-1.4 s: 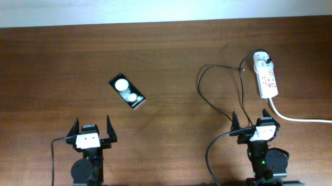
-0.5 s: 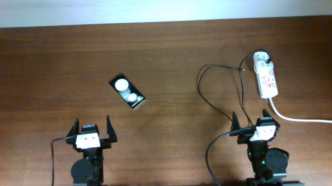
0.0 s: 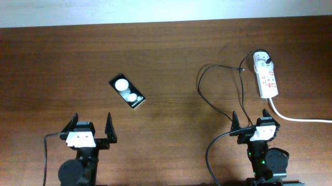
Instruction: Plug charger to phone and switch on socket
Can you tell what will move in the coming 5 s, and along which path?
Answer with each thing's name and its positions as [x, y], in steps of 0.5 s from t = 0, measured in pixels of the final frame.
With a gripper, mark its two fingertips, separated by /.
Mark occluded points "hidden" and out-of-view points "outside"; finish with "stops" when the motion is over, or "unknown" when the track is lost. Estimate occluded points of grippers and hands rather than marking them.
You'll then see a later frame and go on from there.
robot's left gripper: [78, 114]/[109, 113] [97, 98]/[125, 101] [108, 105]/[133, 107] [103, 94]/[129, 89] [108, 79]/[134, 73] [116, 86]/[138, 76] [108, 88]/[128, 75] [116, 95]/[133, 81] [119, 95]/[136, 81] [119, 96]/[132, 85] [118, 98]/[136, 85]

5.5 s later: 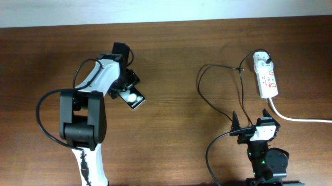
black smartphone: [127, 91] [129, 93] [130, 94] [127, 100] [122, 109] [116, 119] [153, 115] [163, 113] stops
robot's left gripper: [119, 97]/[135, 86] [121, 95]/[142, 90] [122, 98]/[141, 91] [124, 98]/[139, 92] [105, 98]/[124, 90] [87, 135]/[107, 123] [148, 120]/[159, 109] [161, 119]/[168, 105] stops
robot's right gripper: [235, 112]/[263, 110] [235, 112]/[263, 110] [235, 112]/[263, 110] [235, 112]/[263, 110] [235, 112]/[263, 110] [235, 112]/[263, 110] [235, 112]/[263, 110] [235, 112]/[263, 110] [235, 112]/[263, 110] [238, 112]/[267, 111] [207, 134]/[211, 130]

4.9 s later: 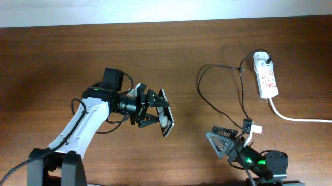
black smartphone: [165, 113] [165, 110] [174, 111] [180, 112] [180, 112] [180, 112] [180, 112] [180, 112] [180, 112] [180, 115] [180, 116]
robot's left gripper: [160, 119]/[168, 105] [160, 119]/[168, 104] [162, 109]/[167, 90] [148, 111]/[163, 94] [170, 119]/[182, 98] [180, 124]/[188, 103] [174, 124]/[181, 104] [172, 125]/[179, 104] [173, 126]/[181, 105] [173, 125]/[180, 109] [154, 118]/[166, 103]
robot's right gripper: [208, 133]/[214, 128] [213, 126]/[230, 123] [169, 113]/[191, 107] [209, 105]/[234, 110] [230, 112]/[253, 127] stops

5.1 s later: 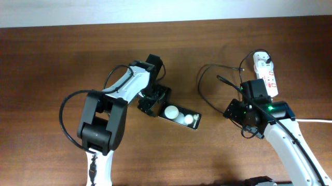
black smartphone: [180, 116] [180, 116] [174, 112] [148, 98] [144, 100] [141, 102] [141, 102] [142, 101] [143, 100] [139, 107] [132, 106]
robot's left gripper: [154, 118]/[166, 103] [172, 127]/[185, 110] [163, 121]/[174, 109] [139, 103]/[155, 92] [117, 81]/[138, 64] [114, 108]/[132, 90] [130, 112]/[144, 94] [134, 106]/[149, 89] [134, 107]/[152, 94] [137, 117]/[157, 107] [112, 95]/[136, 83]

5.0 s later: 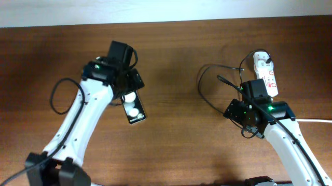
black smartphone: [132, 106] [132, 106] [131, 106] [130, 101] [133, 103] [138, 99] [145, 94] [150, 93] [151, 95] [166, 100] [169, 108]
robot's left gripper: [112, 95]/[136, 83] [121, 113]/[142, 103] [122, 106]/[138, 100] [122, 100]/[139, 93] [121, 105]/[139, 98] [129, 105]/[140, 90] [137, 100]/[144, 82] [142, 99]/[149, 81] [125, 103]/[137, 80] [87, 158]/[101, 131] [123, 151]/[126, 123]
robot's right gripper: [231, 113]/[254, 127] [231, 113]/[254, 127] [231, 113]/[254, 127] [231, 113]/[254, 127] [228, 109]/[250, 123] [179, 122]/[189, 113] [155, 106]/[165, 100] [155, 101]/[157, 100] [155, 103]/[155, 103] [169, 106]/[169, 106] [171, 113]/[171, 113]

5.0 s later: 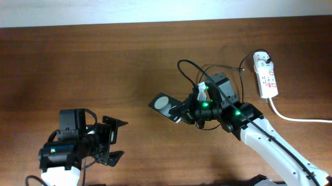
black smartphone: [169, 108] [161, 105] [154, 105] [151, 106] [151, 106] [150, 111] [152, 112] [154, 114] stops
black charger cable: [228, 87] [228, 87] [228, 87] [228, 87] [228, 87] [228, 87] [228, 87] [228, 87] [229, 91] [229, 96] [231, 99]
robot's left gripper: [123, 151]/[126, 123] [144, 127]/[149, 103] [148, 112]/[150, 97] [149, 105]/[149, 99] [152, 103]/[152, 103] [152, 109]/[152, 108] [157, 112]/[158, 111] stops
robot's right gripper: [171, 113]/[171, 113] [161, 118]/[162, 118] [152, 114]/[153, 114] [152, 110]/[152, 110] [151, 107]/[152, 114] [175, 118]/[192, 136] [195, 115]/[214, 133] [216, 61]/[233, 77] [213, 65]/[218, 71] [175, 98]/[195, 96] [194, 81]/[199, 82]

